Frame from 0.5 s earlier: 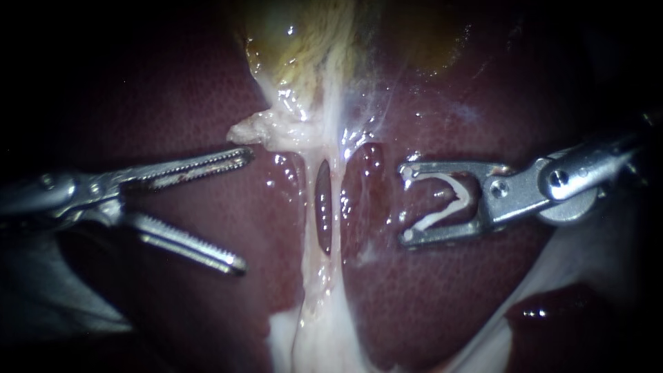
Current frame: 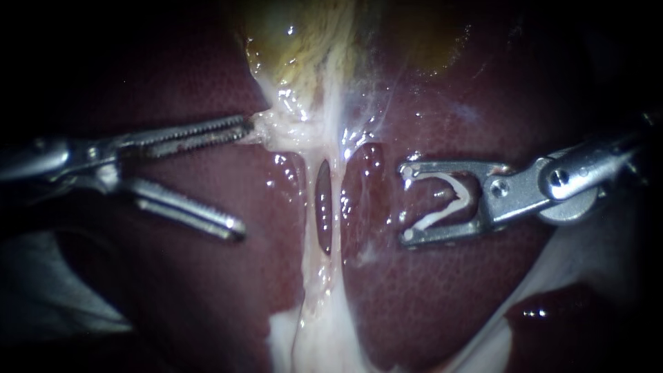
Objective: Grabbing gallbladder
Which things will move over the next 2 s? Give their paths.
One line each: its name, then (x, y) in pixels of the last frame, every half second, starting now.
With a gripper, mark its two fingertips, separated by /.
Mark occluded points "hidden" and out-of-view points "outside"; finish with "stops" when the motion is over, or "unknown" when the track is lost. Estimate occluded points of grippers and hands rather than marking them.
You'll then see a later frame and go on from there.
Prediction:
left gripper: (255, 125)/(243, 231) (262, 108)/(267, 176) (271, 123)/(274, 161) (274, 132)/(276, 140) (267, 127)/(269, 134)

